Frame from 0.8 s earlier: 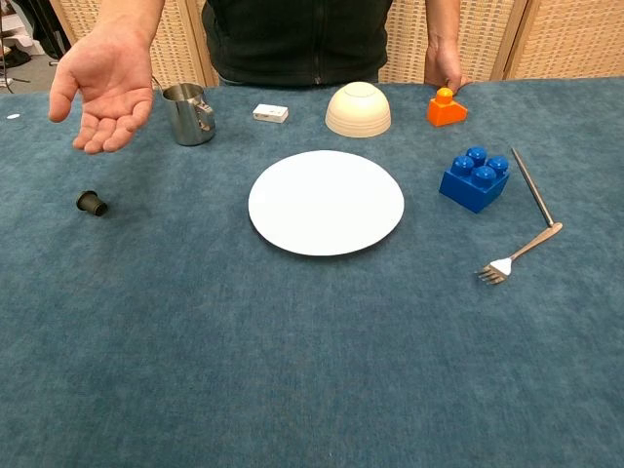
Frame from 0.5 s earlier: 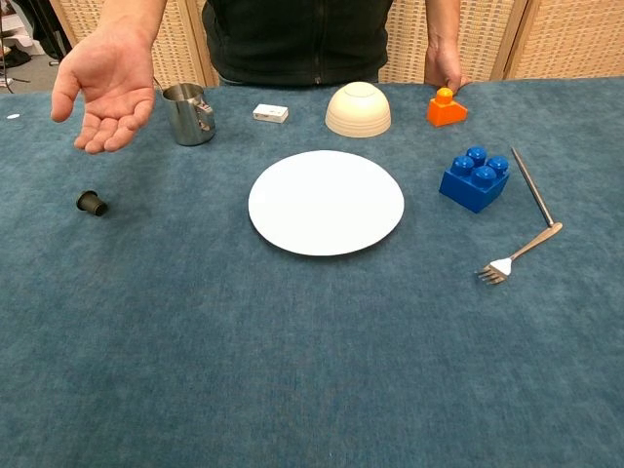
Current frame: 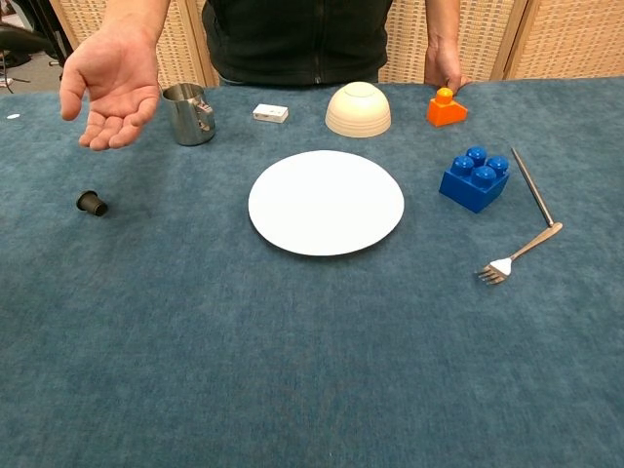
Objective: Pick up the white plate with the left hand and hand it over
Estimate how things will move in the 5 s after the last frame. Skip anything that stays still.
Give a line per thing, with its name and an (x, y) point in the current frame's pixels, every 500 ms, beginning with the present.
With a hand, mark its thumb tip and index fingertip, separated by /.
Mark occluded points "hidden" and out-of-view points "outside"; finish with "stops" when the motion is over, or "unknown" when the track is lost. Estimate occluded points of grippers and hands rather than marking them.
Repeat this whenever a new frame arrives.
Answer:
white plate: (326, 203) (326, 203) (326, 203) (326, 203) (326, 203) (326, 203) (326, 200) (324, 198) (346, 140) (325, 80) (177, 32)
robot hand: outside outside (268, 255)/(323, 164) (288, 260)/(339, 175) (298, 263)/(339, 196) (300, 261)/(318, 229) (286, 237)/(292, 231) (280, 228)/(285, 223) (294, 157)/(301, 151) (263, 87)/(270, 80) (101, 44)/(107, 34)
human hand on the left: (67, 118)/(84, 144) (61, 116)/(77, 143) (55, 115)/(72, 142) (52, 115)/(69, 142) (53, 114)/(70, 141) (53, 114)/(69, 141) (52, 114)/(67, 141) (50, 114)/(65, 141) (52, 114)/(68, 141) stops

